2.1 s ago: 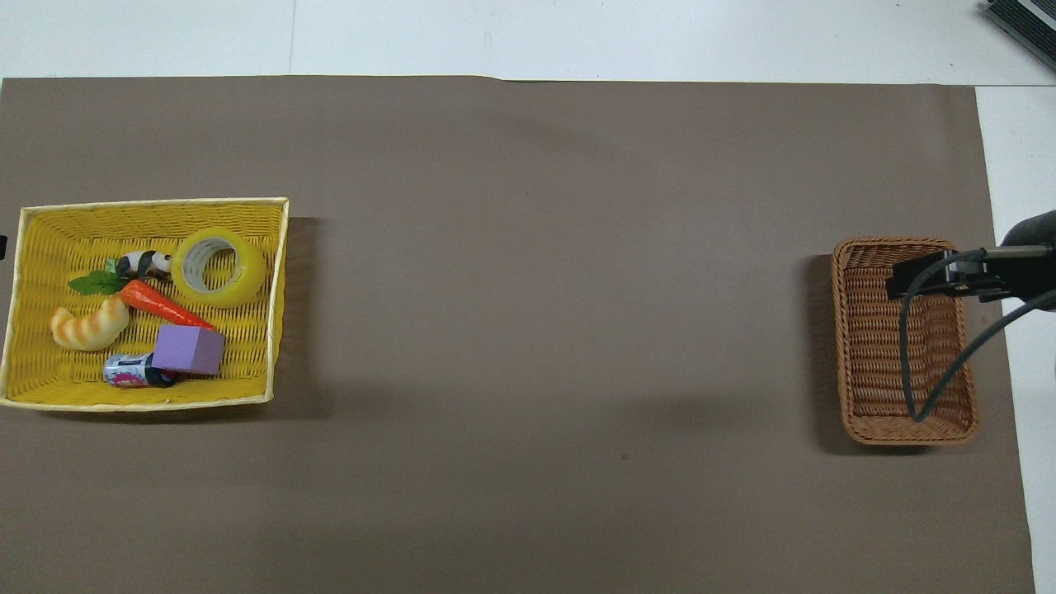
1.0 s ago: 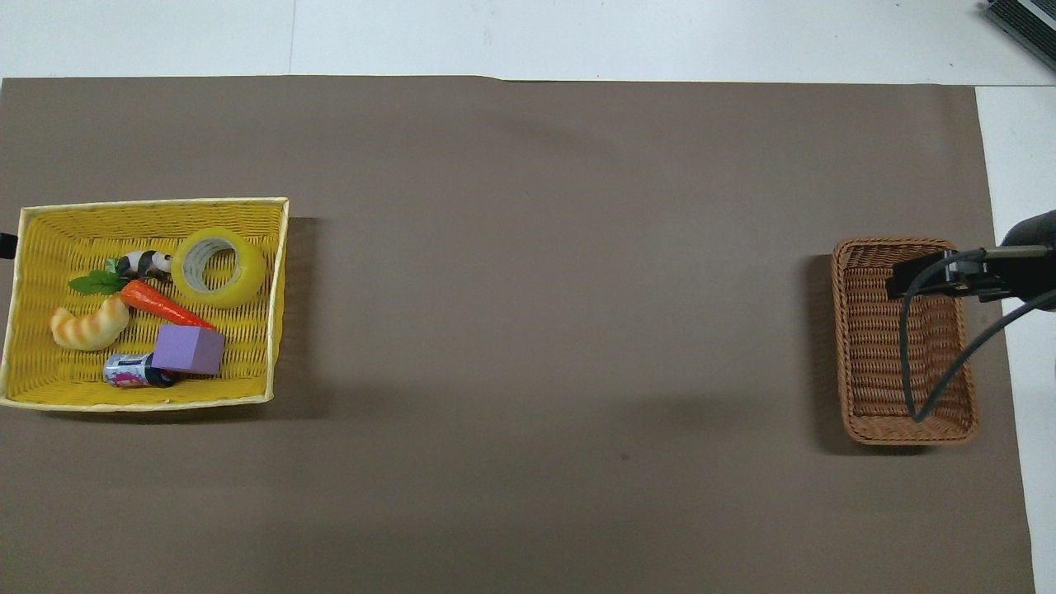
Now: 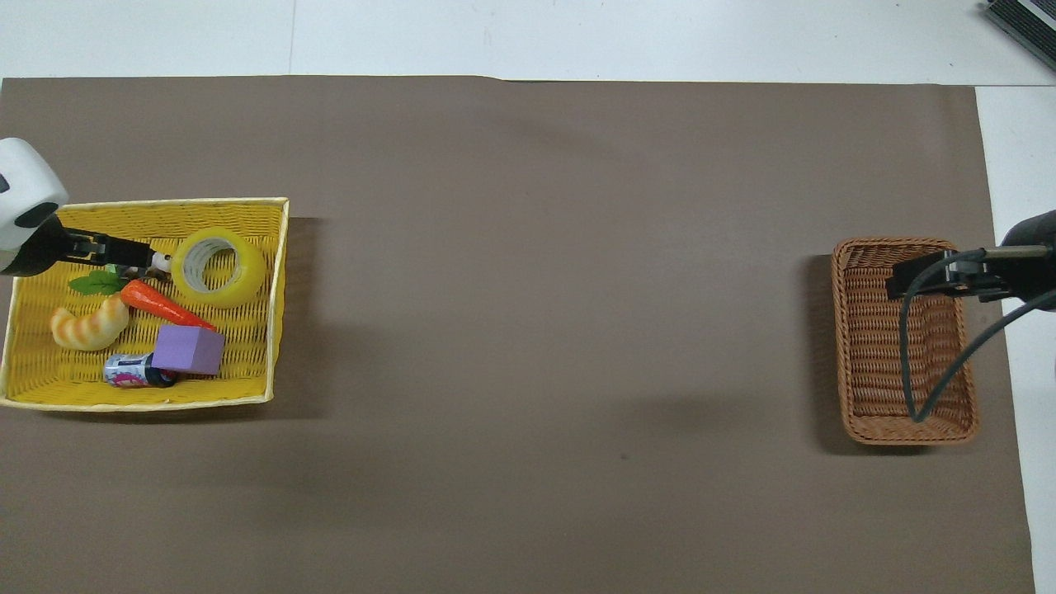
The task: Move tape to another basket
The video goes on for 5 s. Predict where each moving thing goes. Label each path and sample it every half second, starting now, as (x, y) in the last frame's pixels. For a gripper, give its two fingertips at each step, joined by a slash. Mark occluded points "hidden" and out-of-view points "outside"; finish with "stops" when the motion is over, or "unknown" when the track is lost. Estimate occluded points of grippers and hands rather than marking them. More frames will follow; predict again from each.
yellow tape roll: (219, 267) (219, 267) (219, 267) (222, 265) (227, 262) (220, 253) (265, 248) (353, 257) (424, 276) (460, 285) (468, 279)
robot's left gripper: (142, 254)/(68, 245) (185, 256)/(119, 248) (209, 247)/(148, 241) (218, 252)/(160, 247) (202, 255)/(182, 253) (190, 247)/(176, 246) (213, 239)/(198, 238) (328, 253)/(314, 253) (399, 277)/(385, 278) (440, 285)/(425, 286) (441, 277)/(427, 279)
robot's right gripper: (981, 290)/(894, 288) (981, 290)/(894, 288) (981, 290)/(894, 288) (975, 290)/(888, 289) (935, 300)/(853, 304) (862, 315)/(789, 322) (749, 318)/(687, 324) (627, 314)/(575, 309) (551, 311)/(511, 301) (518, 292)/(476, 282) (519, 284)/(477, 273)

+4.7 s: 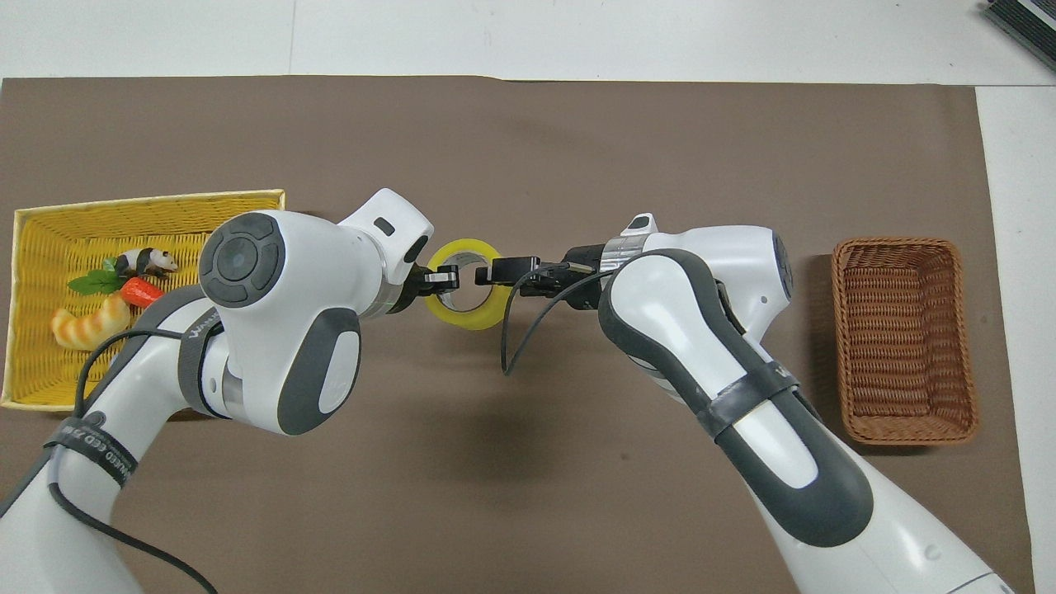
yellow tape roll: (467, 284) (469, 276) (469, 274) (471, 284) (480, 284) (507, 259) (576, 243) (676, 249) (794, 260) (868, 308) (921, 347)
robot's left gripper: (440, 282)/(426, 284) (441, 277)/(427, 279) (441, 274)/(427, 277) (449, 260)/(392, 270) (324, 227)/(256, 234) (161, 195)/(75, 191) (76, 210)/outside (65, 238)/outside stops
robot's right gripper: (521, 288)/(480, 277) (504, 287)/(466, 277) (483, 282)/(477, 280) (474, 288)/(474, 288) (489, 294)/(489, 294) (520, 262)/(520, 262) (592, 241)/(592, 241) (691, 246)/(691, 246) (815, 255)/(815, 255) (946, 288)/(946, 288) (947, 343)/(947, 343)

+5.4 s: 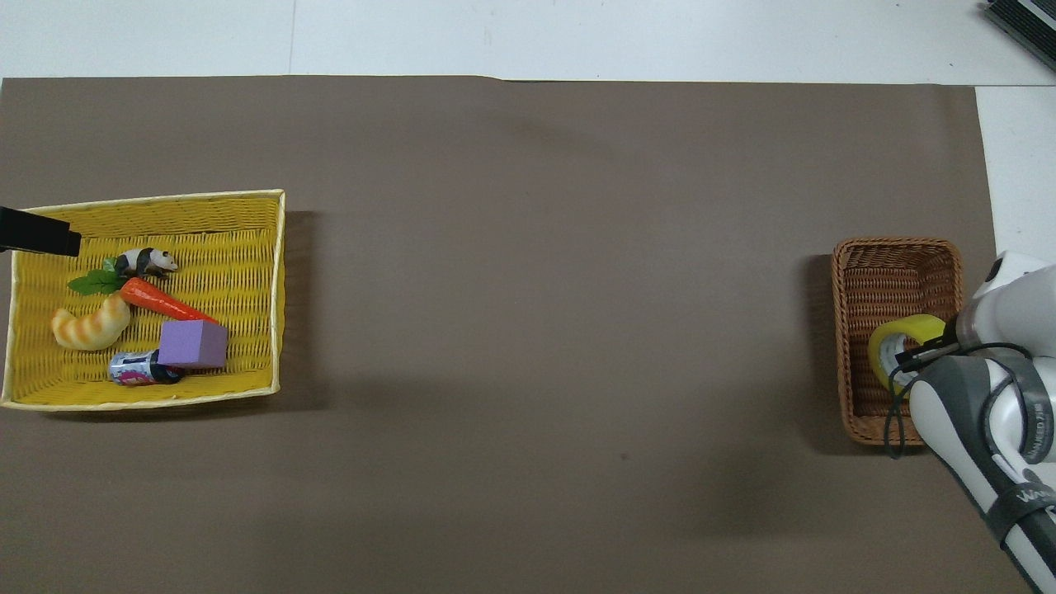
robot's right gripper: (948, 348)/(925, 355) (973, 342)/(909, 362) (977, 320)/(909, 338) (969, 243)/(895, 255) (963, 247)/(880, 243) (1026, 281)/(932, 267) (1029, 277)/(933, 265) (1038, 272)/(942, 259) stops

